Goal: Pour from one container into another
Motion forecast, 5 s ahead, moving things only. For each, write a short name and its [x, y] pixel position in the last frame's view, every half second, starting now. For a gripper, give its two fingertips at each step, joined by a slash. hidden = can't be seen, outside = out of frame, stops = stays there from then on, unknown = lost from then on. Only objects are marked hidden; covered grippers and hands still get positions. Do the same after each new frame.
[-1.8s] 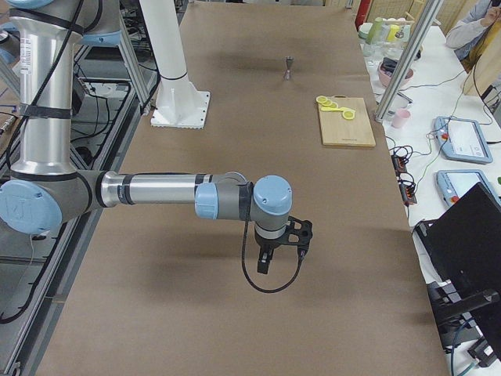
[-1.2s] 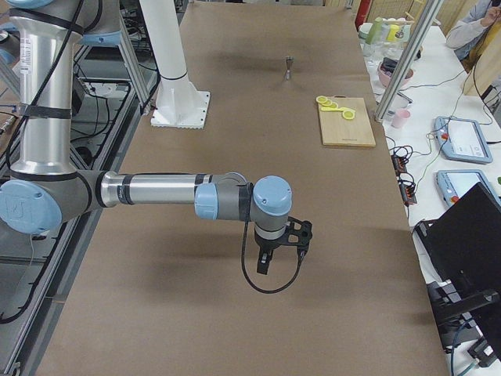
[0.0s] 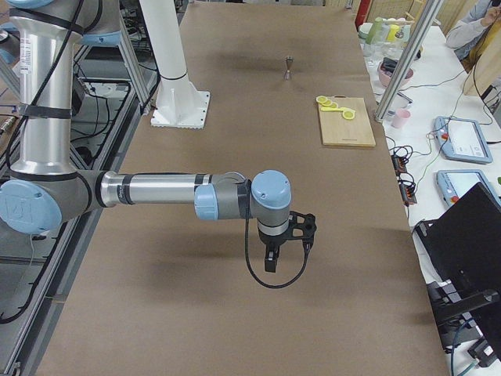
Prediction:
robot's left gripper: outside/[276, 4] outside/[277, 4] outside/[277, 4] outside/[278, 4] outside/[279, 5] outside/[279, 5] outside/[286, 4] outside outside/[308, 2] [302, 10]/[308, 17] [290, 24]/[296, 32]
robot's right gripper: [277, 239]/[273, 267] [279, 230]/[276, 258] [273, 224]/[276, 251] [265, 216]/[272, 243] [266, 207]/[275, 233] [269, 196]/[278, 220] [270, 188]/[280, 211] [270, 185]/[280, 207] [268, 189]/[278, 211] [263, 193]/[276, 214] [258, 197]/[273, 215]

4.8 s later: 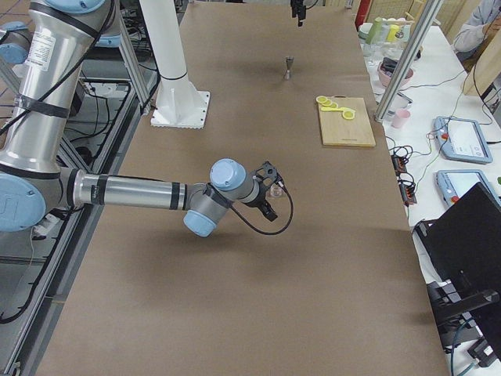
robot's left gripper: [295, 19]/[301, 27] [282, 30]/[289, 37] [271, 37]/[276, 46] [270, 41]/[273, 50] [276, 42]/[279, 52] [274, 48]/[276, 58] [270, 56]/[273, 65] [273, 60]/[277, 68] [276, 62]/[280, 70] [279, 62]/[283, 72] [282, 62]/[287, 71]
robot's right gripper: [260, 196]/[274, 215] [255, 199]/[271, 216] [257, 199]/[275, 213] [261, 199]/[281, 208] [263, 198]/[283, 206] [264, 197]/[285, 203] [263, 194]/[284, 201] [263, 185]/[284, 192] [260, 189]/[281, 195] [265, 193]/[286, 198] [262, 190]/[283, 195]

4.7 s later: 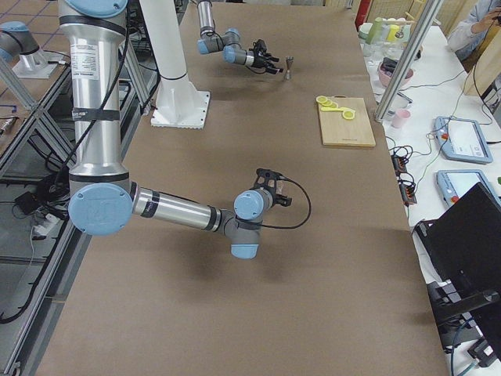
robot's left gripper: [280, 62]/[284, 71] [284, 61]/[288, 69] [286, 64]/[291, 73] [288, 63]/[293, 72] [289, 63]/[294, 71] [289, 64]/[294, 71] stops

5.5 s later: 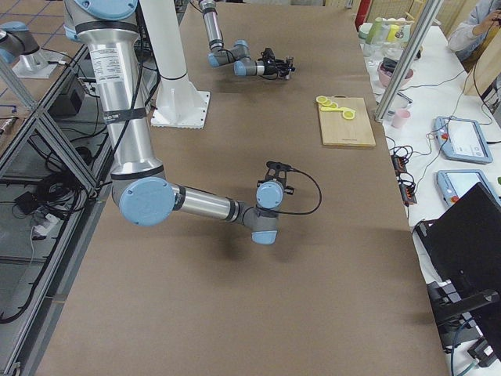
small clear glass cup: hidden hidden hidden [297, 141] [291, 132] [285, 124] [281, 116] [282, 115] [283, 112] [283, 109] [283, 105]
robot's left gripper: [293, 67]/[295, 70] [295, 66]/[296, 68] [297, 62]/[298, 64] [298, 60]/[300, 62] [303, 54]/[304, 57] [300, 65]/[300, 68] [297, 76]/[297, 79] [291, 87]/[289, 89] [283, 95]/[280, 96] stops
robot's right gripper: [273, 184]/[284, 186] [279, 173]/[290, 175] [286, 157]/[296, 159] [295, 138]/[306, 140] [294, 125]/[305, 126] [284, 116]/[295, 117] [275, 118]/[286, 117] [277, 117]/[288, 116] [279, 117]/[290, 115] [279, 114]/[290, 111] [277, 109]/[288, 106]

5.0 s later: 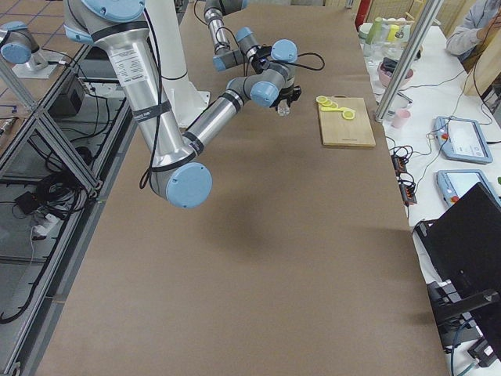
small clear glass cup: [283, 106] [281, 102] [280, 98] [280, 94] [280, 91] [280, 86] [281, 82] [281, 79] stops
robot's right gripper: [277, 110]/[288, 107] [277, 107]/[287, 104] [275, 102]/[286, 100] [275, 96]/[286, 96] [276, 93]/[287, 93] [276, 89]/[288, 89] [276, 86]/[287, 86] [277, 82]/[288, 82] [277, 82]/[289, 81] [275, 83]/[287, 82] [274, 85]/[285, 83]

